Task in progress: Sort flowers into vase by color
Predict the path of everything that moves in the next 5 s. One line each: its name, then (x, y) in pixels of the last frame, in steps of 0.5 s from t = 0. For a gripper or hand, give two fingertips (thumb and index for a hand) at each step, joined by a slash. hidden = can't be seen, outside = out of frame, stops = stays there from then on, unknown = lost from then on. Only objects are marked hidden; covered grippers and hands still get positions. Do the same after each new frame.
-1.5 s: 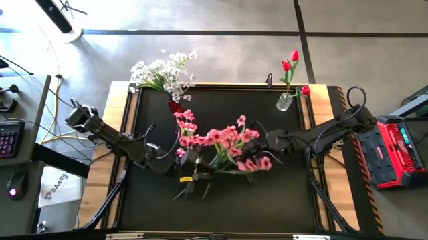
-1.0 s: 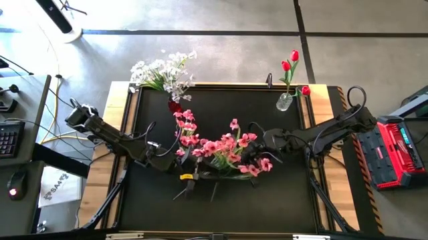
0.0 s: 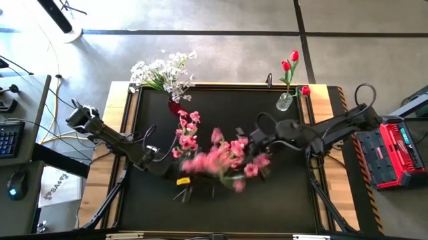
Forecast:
spreading pink flower bunch: (225, 160) (200, 173) (176, 185) (161, 176) (152, 162) (153, 150) (158, 143) (167, 153) (178, 175) (167, 183) (175, 175)
elongated pink flower bunch: (186, 135) (184, 135) (182, 135) (180, 134) (178, 132) (176, 129) (174, 128) (170, 133) (162, 139) (159, 145) (163, 138)
left gripper: (214, 175)/(213, 178) (195, 180)/(195, 182) (177, 184)/(177, 186) (162, 176)/(164, 178) (159, 164)/(161, 166) (163, 156)/(165, 158) (168, 152)/(170, 154) (174, 162)/(176, 164) (178, 172)/(179, 175) (170, 173)/(171, 177) (173, 171)/(175, 178)
right gripper: (232, 165)/(227, 154) (226, 163)/(223, 152) (219, 160)/(219, 150) (214, 166)/(218, 156) (217, 174)/(223, 164) (220, 176)/(226, 167) (223, 177)/(229, 168) (224, 180)/(229, 169) (219, 186)/(222, 170) (210, 173)/(214, 161) (209, 163)/(212, 158)

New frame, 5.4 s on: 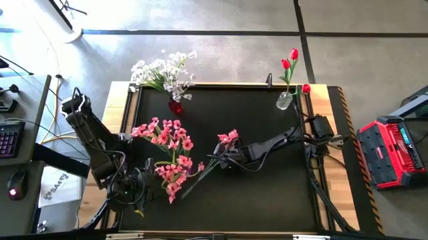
compact pink flower bunch: (217, 156) (223, 148) (222, 135) (215, 122) (209, 124) (206, 128) (202, 134) (197, 146) stops
left gripper: (171, 169)/(174, 183) (170, 170)/(173, 185) (170, 170)/(173, 185) (171, 169)/(174, 184) (171, 167)/(174, 183) (173, 165)/(176, 181) (176, 164)/(179, 179) (180, 164)/(179, 179) (178, 165)/(177, 179) (170, 169)/(170, 182) (161, 175)/(161, 187)
right gripper: (210, 158)/(211, 155) (218, 155)/(219, 153) (221, 143)/(222, 141) (213, 131)/(215, 129) (205, 134)/(206, 131) (202, 138)/(203, 135) (199, 143)/(200, 141) (196, 155)/(196, 151) (199, 156)/(198, 147) (213, 148)/(213, 135) (228, 147)/(230, 138)

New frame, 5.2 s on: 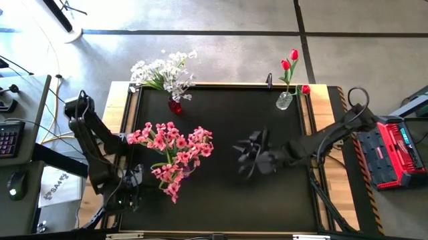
left gripper: (158, 178)/(158, 189) (135, 178)/(134, 182) (109, 151)/(108, 153) (125, 113)/(125, 116) (127, 112)/(127, 115) (126, 116)/(126, 118) (134, 110)/(134, 113) (143, 104)/(143, 106) (150, 100)/(150, 103) (140, 114)/(140, 117) (148, 122)/(148, 125)
right gripper: (233, 147)/(236, 141) (245, 160)/(246, 157) (248, 164)/(248, 162) (246, 151)/(246, 149) (257, 129)/(257, 127) (259, 121)/(259, 119) (258, 122)/(258, 120) (258, 125)/(258, 123) (258, 128)/(258, 126) (262, 135)/(262, 133) (259, 137)/(259, 135)

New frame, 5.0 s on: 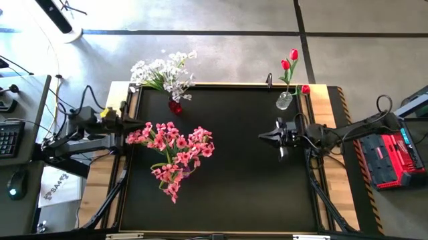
left gripper: (149, 123)/(149, 125) (156, 126)/(156, 129) (162, 133)/(162, 135) (165, 136)/(165, 139) stops
right gripper: (258, 137)/(258, 135) (267, 135)/(267, 133) (268, 139)/(268, 137) (268, 141)/(268, 139) (267, 140)/(267, 138) (267, 140)/(267, 138) (266, 141)/(266, 139) (266, 142)/(266, 140) (269, 145)/(269, 143) stops

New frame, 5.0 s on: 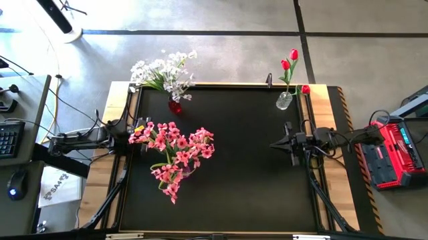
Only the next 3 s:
human hand: outside outside (0, 194)/(13, 180) (4, 193)/(22, 176) (3, 191)/(18, 173) (1, 191)/(14, 171) (1, 191)/(14, 171)

